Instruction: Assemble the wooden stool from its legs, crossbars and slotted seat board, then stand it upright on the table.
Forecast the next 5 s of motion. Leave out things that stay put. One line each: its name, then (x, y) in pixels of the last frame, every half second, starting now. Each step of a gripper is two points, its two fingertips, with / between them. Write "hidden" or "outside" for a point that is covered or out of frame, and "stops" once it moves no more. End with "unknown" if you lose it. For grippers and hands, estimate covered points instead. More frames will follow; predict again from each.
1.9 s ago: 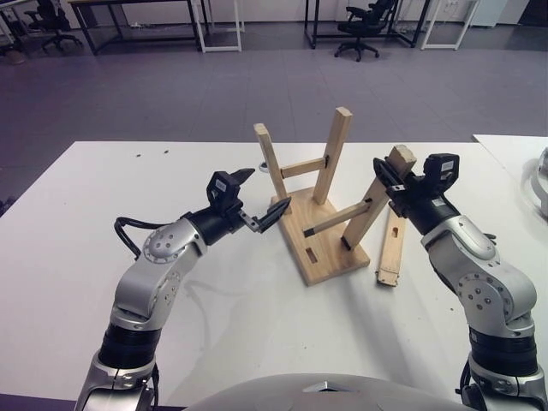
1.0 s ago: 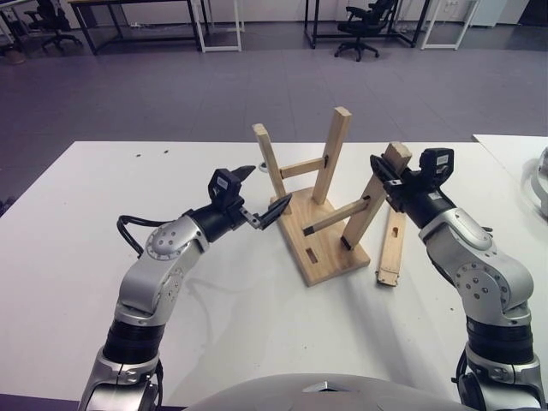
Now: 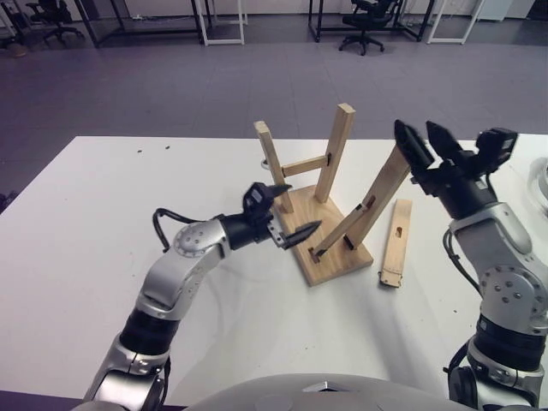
wooden crossbar: (339, 229) (339, 229) (339, 229) (337, 228) (346, 205) (354, 183) (355, 176) (442, 146) (466, 167) (441, 201) (437, 213)
left gripper: (292, 186)/(322, 222) (319, 204)/(339, 234) (339, 216)/(352, 237) (340, 218)/(348, 230) (350, 196)/(359, 209) (361, 173)/(370, 188) (363, 170)/(372, 185) (345, 159)/(355, 178) (311, 142)/(326, 161) (288, 135)/(306, 151) (273, 133)/(293, 144)
right gripper: (396, 120)/(427, 121) (406, 119)/(437, 121) (412, 120)/(443, 123) (409, 122)/(441, 124) (385, 128)/(404, 122) (361, 135)/(367, 120) (357, 151)/(357, 136) outside (465, 178)/(475, 181) (461, 186)/(472, 188) (455, 198)/(466, 201)

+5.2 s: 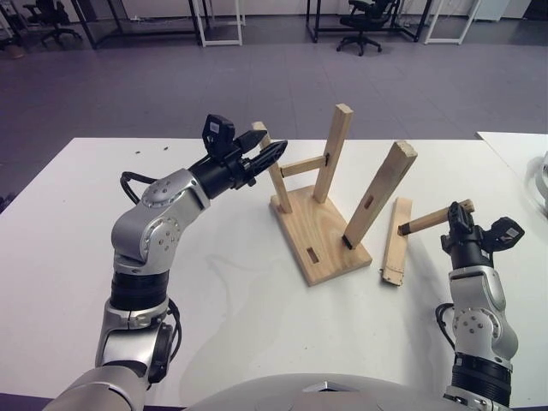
wooden crossbar: (436, 218) (430, 219) (438, 213) (438, 218) (432, 216) (437, 217) (433, 217) (487, 92) (442, 86) (397, 81) (352, 75)
wooden stool leg: (397, 241) (396, 241) (420, 243) (426, 247) (424, 246) (424, 245) (420, 244) (447, 120) (400, 115) (353, 110) (307, 104)
left gripper: (267, 132)/(288, 141) (268, 134)/(289, 143) (266, 135)/(287, 146) (266, 139)/(287, 148) (267, 139)/(288, 149) (266, 140)/(287, 149) (268, 144)/(289, 152) (275, 87)/(301, 84) (278, 79)/(299, 73) (282, 70)/(298, 62) (285, 62)/(297, 51)
right gripper: (453, 203)/(464, 206) (446, 204)/(457, 208) (442, 195)/(455, 197) (441, 202)/(456, 205) (420, 224)/(437, 226) (411, 241)/(437, 241) (416, 254)/(439, 249) (442, 148)/(474, 141) (407, 145)/(439, 128) (373, 141)/(404, 116) (338, 138)/(369, 103)

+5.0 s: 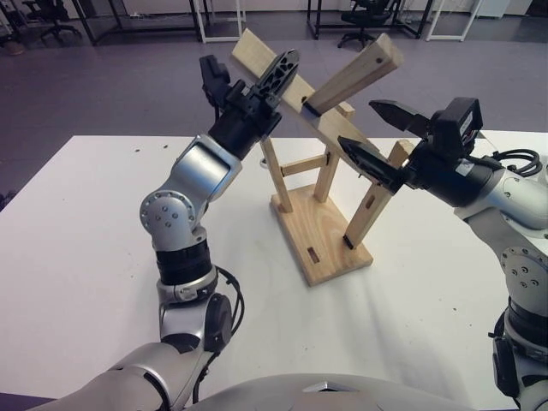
slotted wooden seat board: (320, 235) (303, 235) (285, 235) (282, 235) (281, 236) (279, 236) (278, 234) (279, 230) stops
wooden stool leg: (273, 167) (265, 159) (256, 152) (255, 152) (255, 154) (253, 157) (250, 158) (244, 158) stops
wooden stool leg: (334, 153) (329, 156) (324, 159) (322, 161) (321, 162) (319, 163) (315, 161) (310, 155) stops
wooden crossbar: (304, 165) (297, 165) (289, 165) (289, 166) (288, 167) (285, 167) (281, 166) (277, 164) stops
wooden stool leg: (382, 194) (357, 202) (331, 209) (327, 210) (326, 210) (324, 210) (324, 208) (324, 203) (329, 203) (328, 202) (332, 201)
wooden crossbar: (352, 75) (312, 137) (272, 199) (253, 203) (269, 209) (275, 211) (276, 209) (277, 208) (281, 214) (280, 214) (285, 214)
wooden stool leg: (307, 104) (270, 155) (233, 205) (215, 208) (226, 206) (233, 205) (235, 206) stops
left gripper: (285, 62)/(297, 51) (250, 121)/(264, 111) (214, 181)/(230, 172) (196, 184)/(211, 176) (213, 180)/(229, 175) (223, 179)/(239, 175) (225, 180)/(241, 177) (224, 182)/(239, 179) (226, 183)/(240, 180) (224, 176)/(241, 171) (248, 180)/(264, 184)
right gripper: (338, 138)/(369, 103) (328, 192)/(352, 164) (319, 247)/(336, 225) (329, 239)/(349, 220) (344, 211)/(369, 194) (338, 150)/(374, 132) (291, 137)/(324, 109) (287, 174)/(302, 141) (288, 192)/(298, 157) (308, 136)/(343, 98) (330, 136)/(368, 109)

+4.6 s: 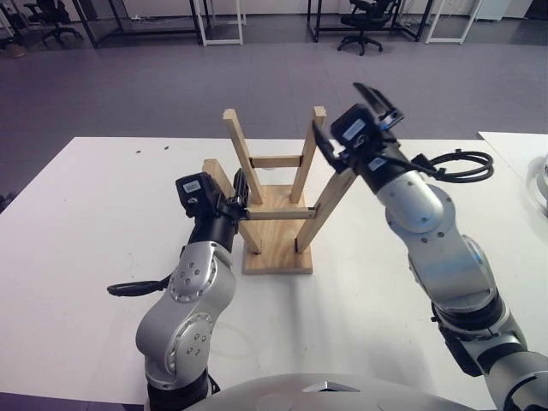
slotted wooden seat board: (277, 229) (282, 230) (287, 232) (289, 233) (290, 229) (291, 223) (294, 221) stops
wooden stool leg: (242, 156) (243, 157) (244, 159) (245, 160) (252, 156) (263, 150) stops
wooden stool leg: (308, 154) (309, 153) (309, 153) (309, 152) (315, 152) (326, 150) stops
wooden crossbar: (276, 161) (276, 162) (277, 162) (277, 163) (284, 161) (294, 157) stops
wooden stool leg: (327, 202) (333, 201) (340, 200) (343, 199) (343, 199) (344, 197) (346, 194) stops
wooden crossbar: (280, 213) (286, 214) (292, 215) (295, 216) (295, 213) (295, 207) (298, 204) (300, 201) stops
wooden stool leg: (233, 206) (239, 209) (245, 212) (248, 213) (249, 208) (253, 200) (257, 198) stops
left gripper: (223, 174)/(241, 169) (254, 181)/(270, 188) (285, 189)/(299, 207) (300, 199)/(311, 222) (294, 206)/(302, 223) (295, 201)/(304, 215) (299, 198)/(308, 213) (301, 195)/(310, 209) (309, 196)/(319, 210) (314, 194)/(323, 209) (321, 162)/(328, 189)
right gripper: (313, 121)/(354, 83) (335, 140)/(372, 116) (357, 160)/(390, 148) (367, 171)/(397, 166) (376, 140)/(407, 138) (383, 106)/(413, 111) (356, 129)/(378, 138) (345, 137)/(376, 143) (340, 145)/(372, 146) (355, 151)/(380, 153) (353, 149)/(380, 152)

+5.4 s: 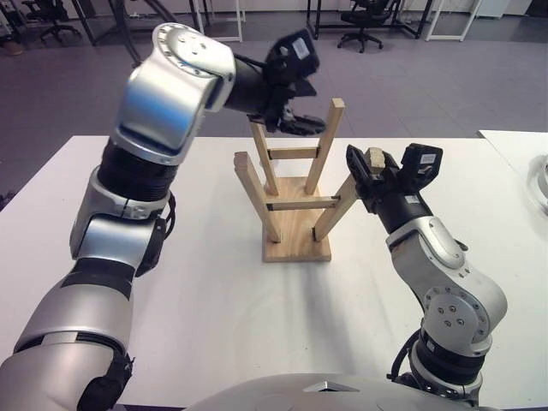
slotted wooden seat board: (296, 218) (296, 218) (298, 220) (299, 220) (298, 223) (297, 221) (296, 220) (297, 219) (297, 219) (286, 227) (270, 251)
wooden stool leg: (262, 147) (263, 148) (263, 149) (263, 149) (261, 154) (257, 152) (256, 151) (254, 150) (259, 152) (241, 163) (211, 193)
wooden stool leg: (325, 146) (326, 146) (326, 146) (326, 146) (322, 150) (319, 147) (319, 146) (317, 143) (320, 147) (308, 152) (288, 169)
wooden crossbar: (293, 153) (295, 153) (295, 154) (295, 154) (291, 158) (288, 156) (287, 154) (286, 153) (289, 155) (267, 173) (225, 216)
wooden stool leg: (348, 194) (350, 194) (352, 194) (352, 196) (353, 200) (349, 194) (348, 192) (348, 189) (348, 191) (341, 193) (335, 208)
wooden crossbar: (301, 204) (303, 203) (306, 204) (307, 205) (310, 211) (307, 207) (306, 205) (306, 202) (306, 202) (303, 196) (307, 194)
wooden stool leg: (258, 196) (259, 196) (264, 198) (265, 198) (269, 205) (265, 202) (264, 202) (264, 200) (266, 198) (257, 212) (242, 247)
left gripper: (315, 92)/(326, 128) (196, 134)/(227, 132) (213, 142)/(245, 140) (179, 92)/(213, 92) (252, 99)/(282, 113) (253, 54)/(286, 67) (253, 76)/(286, 91) (251, 21)/(288, 38) (230, 74)/(262, 92) (146, 88)/(179, 96) (164, 207)/(187, 221)
right gripper: (348, 146)/(380, 151) (436, 100)/(467, 111) (387, 145)/(415, 141) (405, 108)/(442, 103) (369, 110)/(401, 108) (360, 47)/(395, 44) (345, 83)/(373, 82) (361, 34)/(394, 35) (360, 94)/(386, 92) (360, 149)/(381, 141) (314, 266)/(326, 245)

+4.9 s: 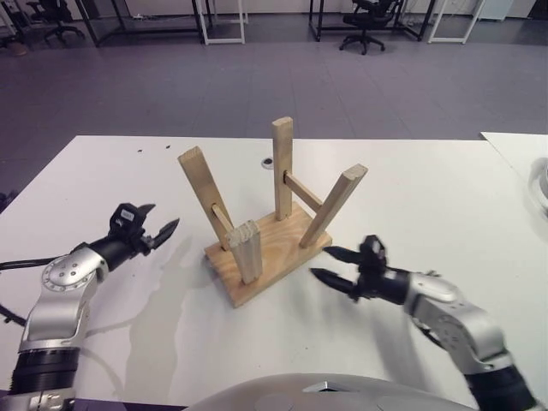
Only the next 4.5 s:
slotted wooden seat board: (268, 253) (277, 244) (284, 242) (287, 235) (294, 233) (285, 249) (285, 248) (293, 224) (323, 144) (326, 150)
wooden stool leg: (206, 197) (231, 178) (246, 172) (252, 165) (256, 178) (256, 185) (255, 183) (257, 156) hidden hidden
wooden stool leg: (283, 169) (311, 171) (326, 173) (327, 166) (330, 180) (329, 193) (327, 192) (336, 170) hidden hidden
wooden crossbar: (223, 219) (233, 202) (244, 197) (249, 180) (265, 193) (263, 203) (262, 202) hidden hidden hidden
wooden stool leg: (334, 205) (338, 218) (344, 224) (344, 189) (335, 168) (335, 185) (334, 184) (346, 158) hidden (384, 243)
wooden crossbar: (304, 193) (318, 198) (329, 201) (327, 184) (321, 193) (319, 210) (318, 209) (326, 186) hidden hidden
wooden stool leg: (246, 251) (229, 229) (231, 222) (236, 186) (253, 165) (252, 175) (251, 174) (256, 143) hidden (246, 241)
left gripper: (156, 205)/(180, 218) (197, 217)/(215, 234) (192, 232)/(213, 247) (200, 230)/(223, 242) (203, 210)/(224, 222) (193, 223)/(205, 247) (213, 230)/(221, 251) (225, 212)/(231, 230) (223, 164)/(229, 172) (199, 168)/(209, 151)
right gripper: (310, 270)/(322, 248) (331, 252)/(342, 233) (345, 258)/(365, 245) (350, 250)/(373, 238) (365, 225)/(388, 212) (376, 253)/(391, 228) (351, 258)/(363, 237) (347, 240)/(360, 222) (403, 121)/(415, 124) (418, 126)/(432, 146)

